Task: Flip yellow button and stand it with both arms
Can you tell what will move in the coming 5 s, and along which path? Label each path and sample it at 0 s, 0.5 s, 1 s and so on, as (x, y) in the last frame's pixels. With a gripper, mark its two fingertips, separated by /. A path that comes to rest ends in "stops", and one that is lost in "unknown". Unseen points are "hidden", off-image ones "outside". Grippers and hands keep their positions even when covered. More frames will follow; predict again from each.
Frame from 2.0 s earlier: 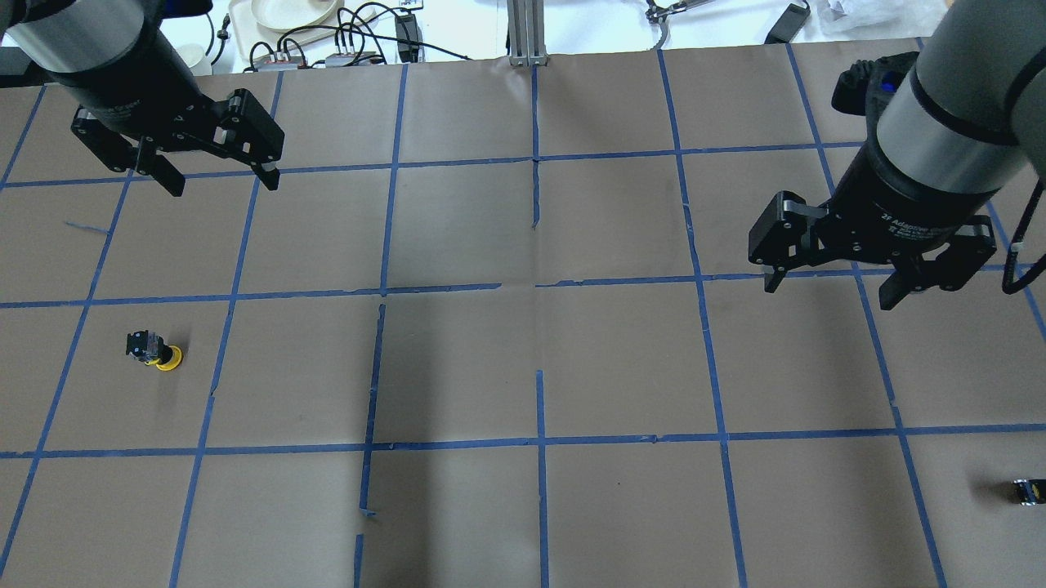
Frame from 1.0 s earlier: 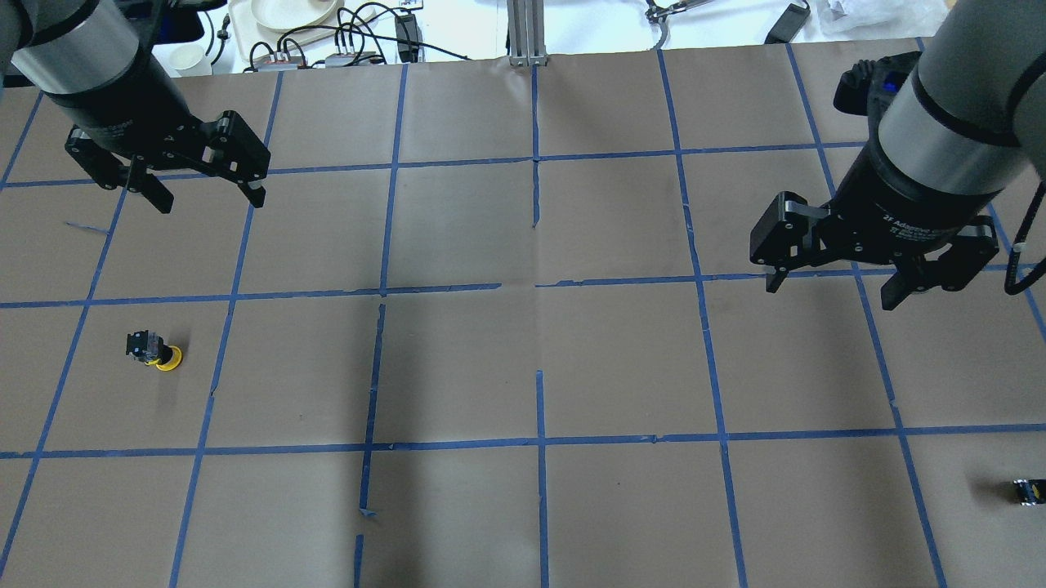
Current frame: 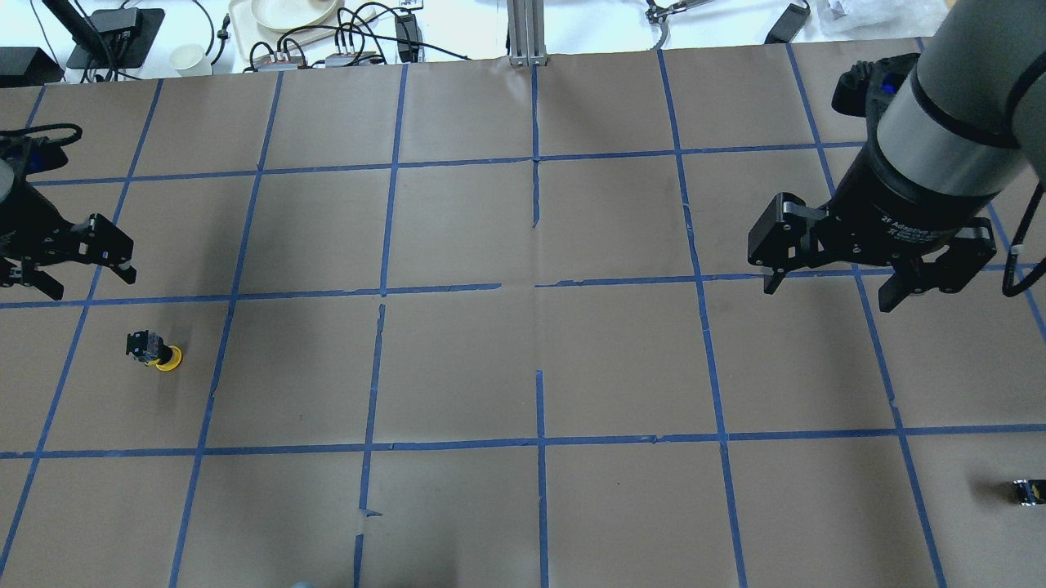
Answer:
yellow push button: (154, 350) (154, 350) (150, 344) (142, 334) (159, 290) (260, 240) (415, 176) (518, 104) (561, 55) (567, 43) (570, 36)
robot's left gripper: (58, 291)/(126, 276) (96, 348)/(155, 333) (111, 357)/(160, 344) (123, 342)/(145, 337) (110, 296)/(133, 292) (226, 241)/(244, 231) (402, 189)/(417, 173) (501, 120)/(511, 92) (538, 81)/(545, 45) (542, 74)/(549, 36) (544, 66)/(550, 27)
robot's right gripper: (773, 287)/(878, 303) (773, 286)/(878, 302) (773, 287)/(877, 303) (773, 287)/(877, 303) (773, 283)/(877, 299) (763, 260)/(863, 289) (714, 194)/(785, 266) (689, 102)/(722, 208) (670, 20)/(680, 145) outside/(670, 106) outside/(656, 98)

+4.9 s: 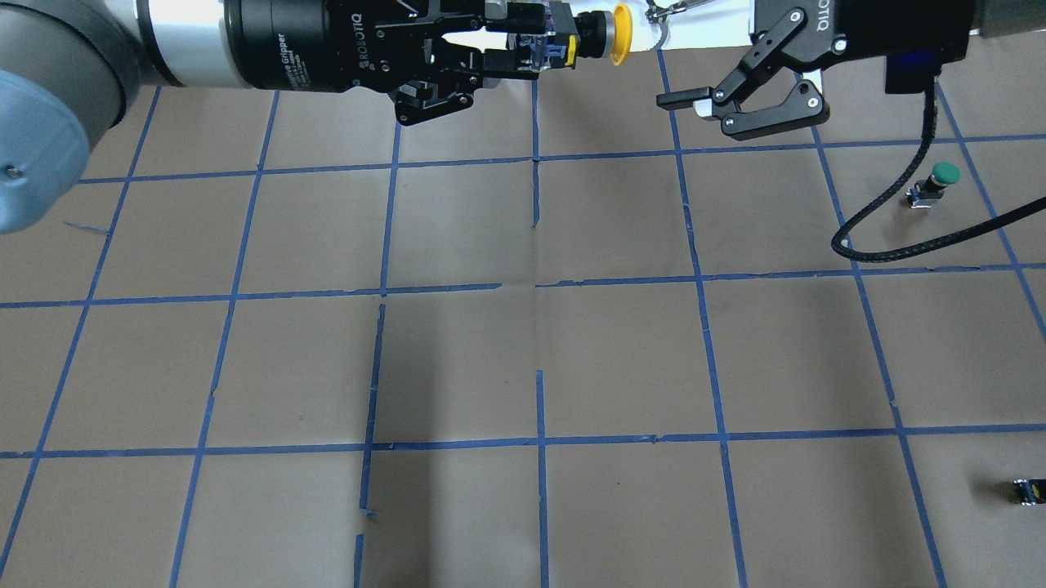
yellow push button: (570, 36) (570, 35) (571, 35) (575, 36) (577, 36) (581, 35) (631, 49) (727, 145) (826, 239) (895, 282) (943, 298)
robot's left gripper: (544, 66)/(550, 27) (544, 65)/(550, 25) (545, 64)/(551, 24) (548, 66)/(555, 27) (549, 67)/(555, 27) (537, 82)/(550, 0) (500, 134)/(534, 44) (412, 192)/(470, 142) (308, 187)/(382, 165) (234, 179)/(319, 170) (212, 177)/(300, 171)
robot's right gripper: outside/(659, 99) outside/(624, 106) outside/(613, 106) outside/(604, 96) (593, 17)/(594, 73) (594, 16)/(595, 72) (642, 28)/(647, 81) (737, 96)/(751, 137) (816, 224)/(847, 241) (891, 274)/(921, 277) (945, 304)/(973, 297)

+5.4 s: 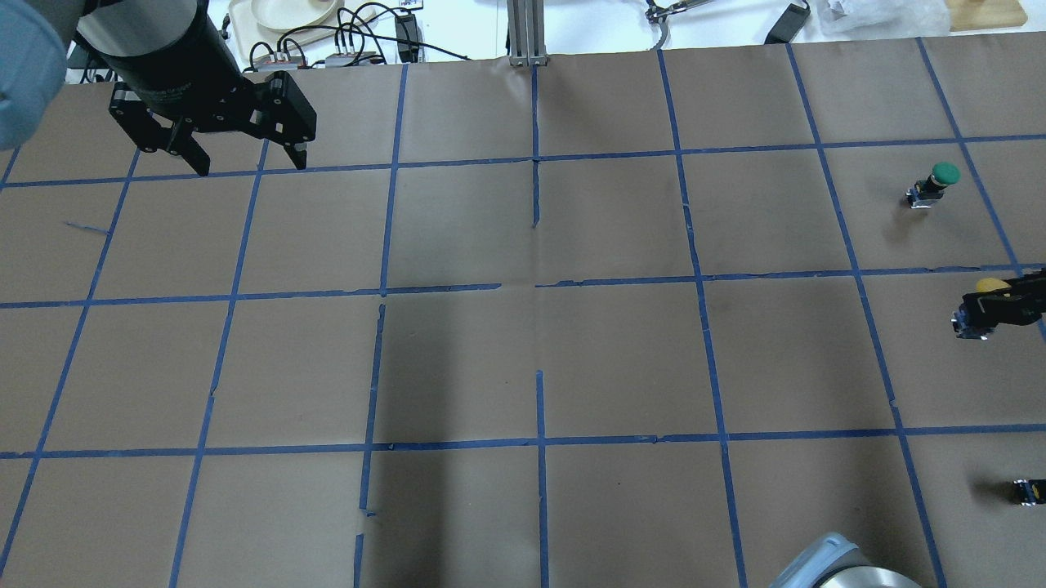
robot's right gripper: (965, 303)/(989, 292) (978, 310)/(998, 295) (978, 318)/(996, 303) (975, 319)/(993, 304) (968, 323)/(987, 309) (969, 329)/(1003, 303) (1006, 315)/outside (1022, 296)/outside (988, 235)/outside (836, 211)/(925, 241) (783, 212)/(884, 243)

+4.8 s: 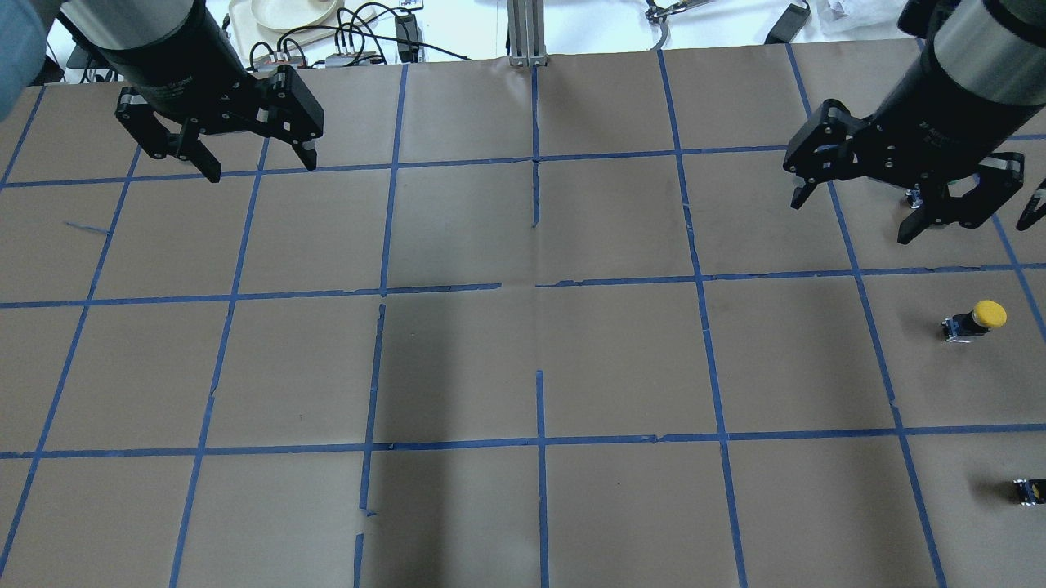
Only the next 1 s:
robot's right gripper: (799, 206)/(896, 238) (764, 238)/(865, 266) (778, 248)/(881, 272)

